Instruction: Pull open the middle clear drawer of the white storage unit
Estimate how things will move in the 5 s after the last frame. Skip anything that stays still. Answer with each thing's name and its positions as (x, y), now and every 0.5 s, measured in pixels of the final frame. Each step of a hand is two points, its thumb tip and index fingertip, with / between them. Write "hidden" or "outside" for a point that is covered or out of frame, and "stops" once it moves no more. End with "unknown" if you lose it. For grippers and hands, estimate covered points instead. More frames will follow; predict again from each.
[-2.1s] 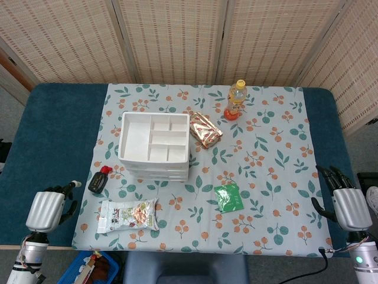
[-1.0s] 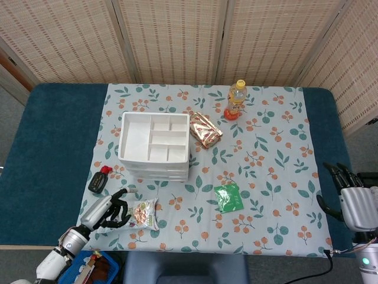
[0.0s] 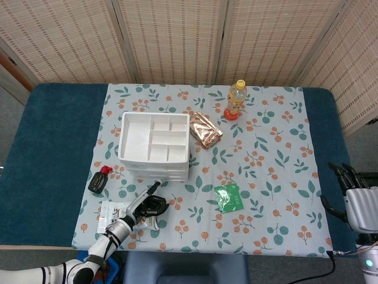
left robot hand: (168, 205)/(161, 180) (166, 198)/(157, 176) (168, 193)/(158, 175) (166, 188)/(158, 173) (167, 188)/(158, 173) (166, 193)/(159, 178) (162, 199)/(155, 181) (156, 210)/(156, 184) (146, 211)/(152, 185) (145, 201)/(149, 175) (147, 200)/(147, 176)
right robot hand: (321, 196)/(329, 163) (323, 196)/(330, 164) (324, 197)/(331, 164) (325, 197)/(333, 164) (326, 198)/(334, 164) (325, 197)/(332, 164) (325, 197)/(332, 164) (327, 197)/(334, 164) (329, 195)/(337, 162) (331, 197)/(339, 162) (332, 197)/(340, 163)

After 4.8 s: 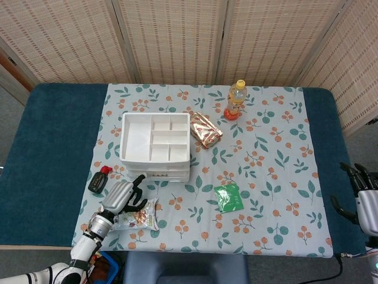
clear plastic drawer: (158, 174) (158, 176) (158, 180) (158, 184) (158, 185) stops
small white ball: hidden hidden hidden (163, 186) (163, 188) (163, 188) (164, 189) (163, 193) stops
left robot hand: (146, 200)/(147, 175) (147, 199)/(146, 178) (144, 205)/(145, 185) (142, 212)/(144, 191) (142, 216)/(144, 195) (141, 215)/(144, 193) (144, 214)/(147, 194) (144, 216)/(148, 194) (142, 207)/(149, 189) (143, 193)/(155, 180) (154, 195)/(167, 187)
right robot hand: (333, 197)/(341, 163) (332, 197)/(340, 163) (332, 197)/(339, 163) (332, 197)/(339, 163) (333, 197)/(340, 163) (333, 197)/(342, 164) (334, 198)/(343, 164) (335, 198)/(344, 164) (338, 196)/(347, 162) (343, 193)/(353, 159) (342, 194)/(352, 160)

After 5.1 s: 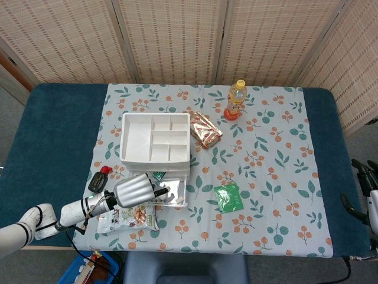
left robot hand: (157, 196)/(169, 189) (159, 199)/(172, 195) (161, 199)/(173, 197) (162, 199)/(175, 197) (163, 199)/(175, 198) (164, 199)/(174, 199) (164, 198)/(173, 198) (154, 194)/(164, 192) (128, 190)/(138, 184) (105, 195)/(113, 184) (105, 204)/(113, 189)
right robot hand: (342, 194)/(352, 160) (342, 195)/(353, 160) (341, 194)/(352, 160) (343, 195)/(354, 161) (344, 195)/(354, 160) (343, 195)/(354, 160) (344, 195)/(355, 161) (342, 194)/(352, 160) (339, 192)/(348, 158) stops

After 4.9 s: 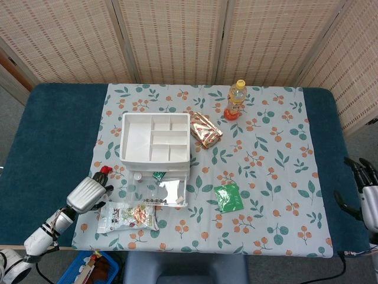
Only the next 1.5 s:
small white ball: hidden (109, 191) (110, 180) (109, 184)
left robot hand: (105, 204)/(112, 189) (106, 204)/(115, 188) (93, 195)/(100, 176) (63, 187)/(63, 160)

